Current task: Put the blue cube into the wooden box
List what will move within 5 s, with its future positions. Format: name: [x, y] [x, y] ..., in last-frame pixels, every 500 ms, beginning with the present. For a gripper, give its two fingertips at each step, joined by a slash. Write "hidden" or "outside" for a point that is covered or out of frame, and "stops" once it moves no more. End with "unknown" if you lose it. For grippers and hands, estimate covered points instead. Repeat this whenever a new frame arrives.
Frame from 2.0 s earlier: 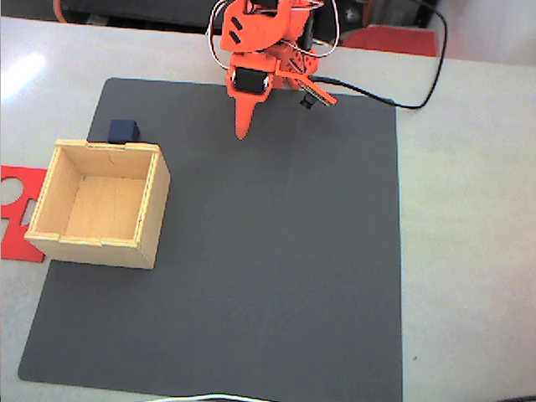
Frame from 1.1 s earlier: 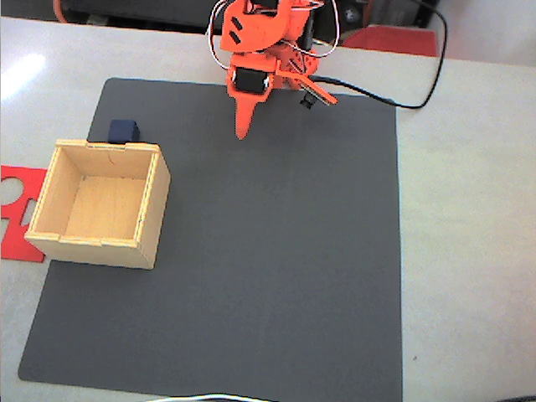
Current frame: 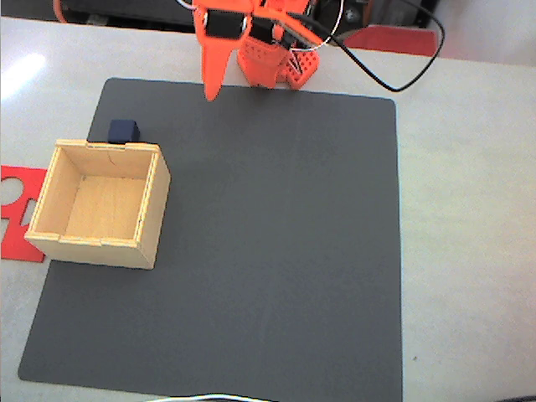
gripper: [205, 84]/[207, 95] [165, 70]/[162, 79] [144, 84]/[128, 87] [111, 70]/[90, 64] [93, 91]/[74, 87] [86, 98]/[66, 95] [63, 72]/[45, 79] [71, 65]/[62, 77] [94, 77]/[92, 90] [114, 85]/[113, 107] [122, 100]/[121, 124]

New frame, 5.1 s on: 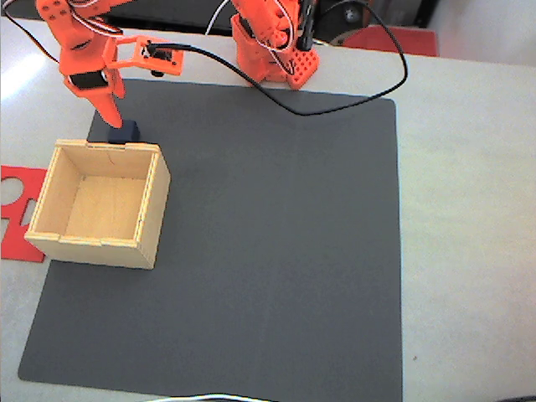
dark blue cube: [124, 133] [124, 133] [125, 132] [126, 129] [139, 120] [139, 120] [138, 118] [131, 110] [103, 91] [42, 112] [42, 159]
gripper: [121, 100]/[119, 124] [121, 106]/[118, 130] [111, 111]/[110, 134] [115, 120]/[115, 143] [119, 122]/[119, 124] [123, 104]/[124, 137] [148, 110]/[149, 142] [143, 108]/[141, 123] [113, 91]/[109, 106] [50, 123]/[40, 134] [51, 165]/[41, 178]

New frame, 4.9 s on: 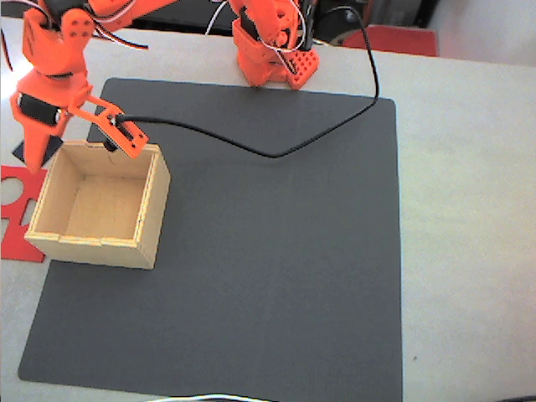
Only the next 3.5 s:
dark blue cube: [37, 151] [64, 190] [76, 217] [79, 226] stops
gripper: [47, 156]/[37, 168] [73, 194]/[65, 208] [93, 200]/[84, 217] [88, 185]/[81, 198] [77, 32]/[77, 32] outside [229, 55]/[229, 55] [242, 143]/[242, 143]

